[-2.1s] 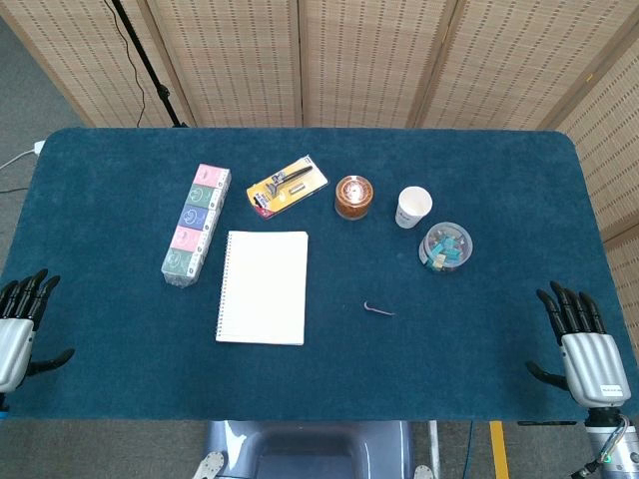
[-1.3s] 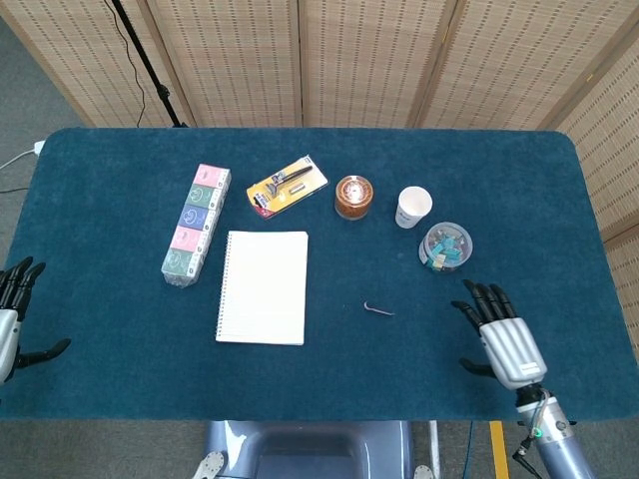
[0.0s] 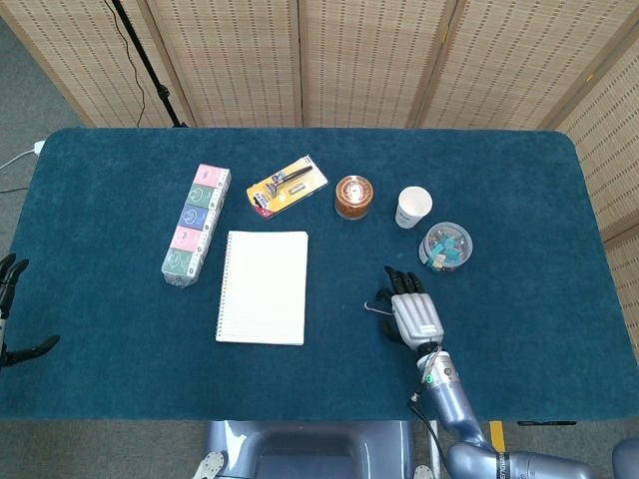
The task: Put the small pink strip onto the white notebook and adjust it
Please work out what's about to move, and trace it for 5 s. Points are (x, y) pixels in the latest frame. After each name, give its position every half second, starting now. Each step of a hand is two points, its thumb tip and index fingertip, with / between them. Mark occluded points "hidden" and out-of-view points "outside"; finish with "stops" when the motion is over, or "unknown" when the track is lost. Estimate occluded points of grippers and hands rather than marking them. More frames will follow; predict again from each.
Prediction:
small pink strip: (378, 310) (378, 310) (378, 310) (377, 312) (377, 311) (354, 306) (310, 304) (272, 303) (261, 299) hidden (265, 294)
left robot hand: (59, 336)/(28, 260) (58, 335)/(25, 259) (56, 334)/(22, 258) (55, 335)/(21, 259) (55, 335)/(20, 258) (54, 335)/(19, 259) (53, 334)/(17, 259) (51, 334)/(14, 258) (48, 334)/(9, 258) (56, 336)/(24, 259) (91, 335)/(81, 258)
right robot hand: (383, 321)/(376, 299) (382, 319)/(378, 304) (381, 316)/(379, 308) (380, 317)/(379, 310) (380, 315)/(379, 308) (361, 309)/(359, 302) (317, 303)/(312, 297) (276, 302)/(272, 295) (264, 301)/(250, 283) (276, 299)/(249, 259) (341, 295)/(316, 242)

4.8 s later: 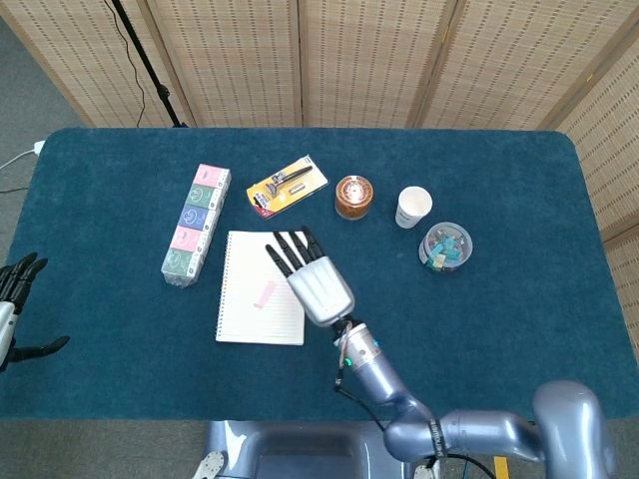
left robot hand: (69, 337)/(47, 259) (125, 331)/(133, 256) (185, 333)/(187, 282) (213, 332)/(212, 288) (240, 330)/(233, 294) (257, 326)/(246, 296) (267, 327)/(256, 298) (274, 331)/(262, 301) (274, 334)/(261, 303) (273, 336)/(260, 305) (269, 340)/(257, 308)
right robot hand: (294, 293)/(267, 245) (412, 298)/(389, 237) (475, 327)/(465, 261) (495, 341)/(499, 271) (503, 346)/(514, 275) stops

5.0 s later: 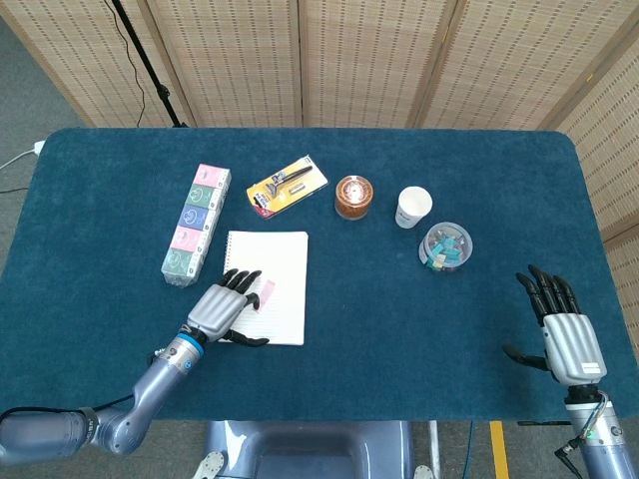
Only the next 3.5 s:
left robot hand: (269, 340)/(257, 308) (266, 340)/(254, 308) (270, 342)/(257, 310) (266, 340)/(254, 309) (271, 343)/(257, 311) (265, 339)/(253, 307) (244, 325)/(235, 283) (176, 309)/(175, 237)

